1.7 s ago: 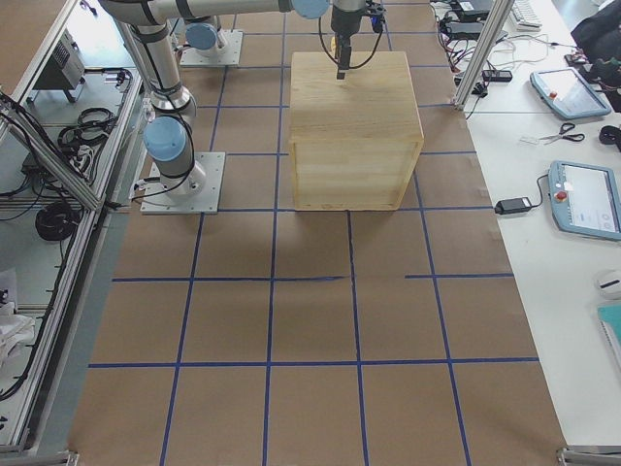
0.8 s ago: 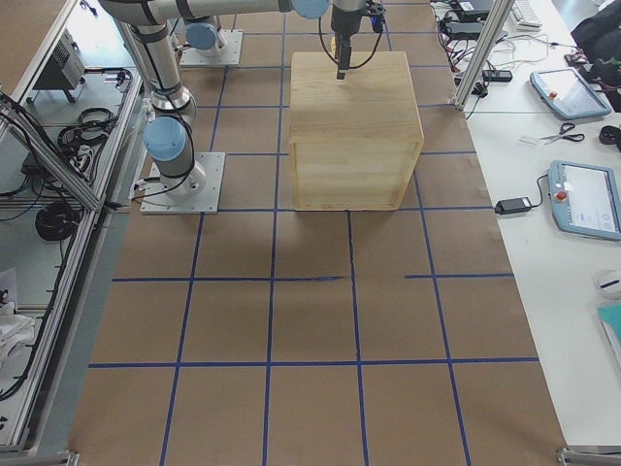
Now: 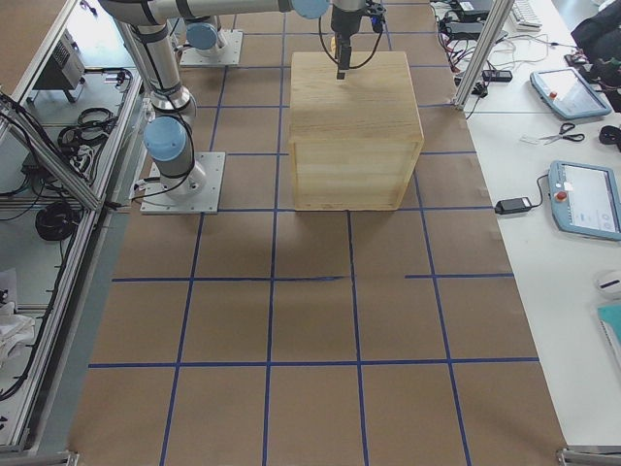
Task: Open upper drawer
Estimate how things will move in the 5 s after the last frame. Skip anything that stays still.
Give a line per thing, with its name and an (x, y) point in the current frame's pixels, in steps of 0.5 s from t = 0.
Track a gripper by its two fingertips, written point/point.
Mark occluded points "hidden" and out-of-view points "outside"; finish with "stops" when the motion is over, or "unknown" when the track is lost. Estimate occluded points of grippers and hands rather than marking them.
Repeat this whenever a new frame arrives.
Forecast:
robot's left gripper: outside outside outside outside outside (341, 10)/(346, 18) (344, 34)/(348, 41) (343, 48)/(347, 56) (341, 55)/(344, 63) stops

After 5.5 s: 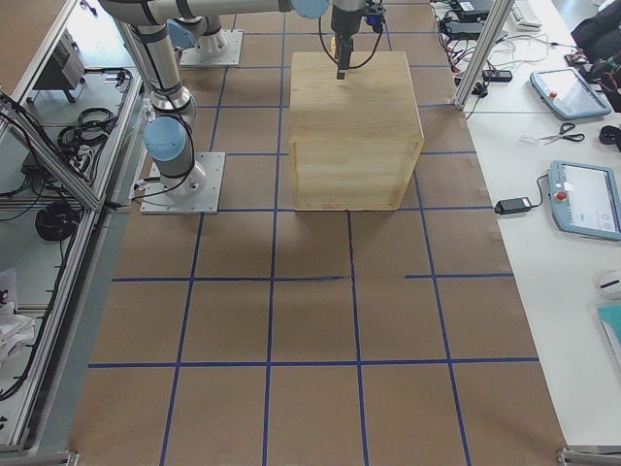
wooden upper drawer: hidden hidden hidden hidden (349, 78) (349, 76) (349, 74) (349, 72) (349, 69) (348, 66) (348, 63)
robot's left gripper: (341, 59)/(344, 68) (343, 57)/(346, 66) (344, 54)/(347, 64) (345, 50)/(349, 61) (346, 46)/(349, 57) (346, 43)/(349, 54) (346, 42)/(349, 53) (348, 36)/(351, 48) (350, 33)/(351, 45) (351, 30)/(352, 41) (351, 26)/(352, 37)

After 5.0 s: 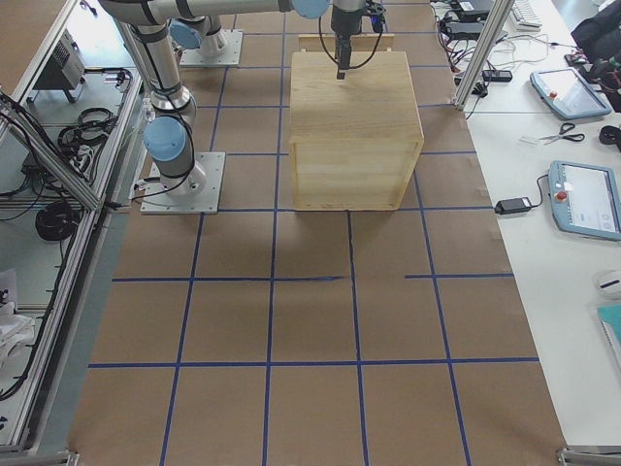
robot's left gripper: (351, 26)/(352, 37) (351, 25)/(351, 37) (349, 26)/(350, 37) (348, 30)/(349, 41) (349, 30)/(350, 41) (350, 28)/(350, 39) (351, 26)/(351, 38) (352, 24)/(351, 37) (352, 21)/(351, 34) (348, 9)/(347, 22) outside

